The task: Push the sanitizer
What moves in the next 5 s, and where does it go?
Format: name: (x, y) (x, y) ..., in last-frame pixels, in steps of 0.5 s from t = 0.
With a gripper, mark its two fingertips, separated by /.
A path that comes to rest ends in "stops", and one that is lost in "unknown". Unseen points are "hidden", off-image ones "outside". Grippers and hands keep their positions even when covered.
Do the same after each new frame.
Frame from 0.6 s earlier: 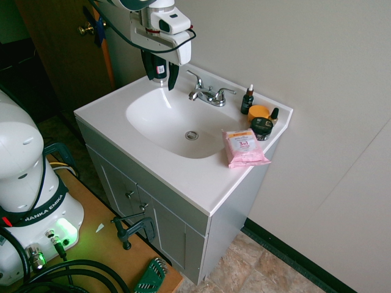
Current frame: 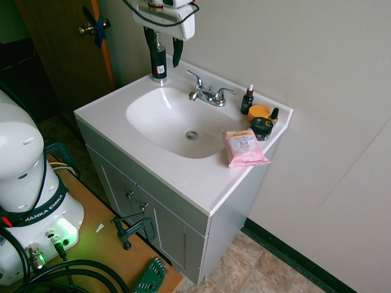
gripper: (176, 68)/(157, 59) (177, 31)/(158, 25) (171, 16)/(153, 12) (164, 18)/(152, 15) (160, 22)/(154, 21) (158, 28)/(158, 28) (157, 30)/(157, 30) (157, 33)/(157, 33) (165, 29)/(165, 29) (179, 50)/(177, 49) (179, 79)/(169, 73)

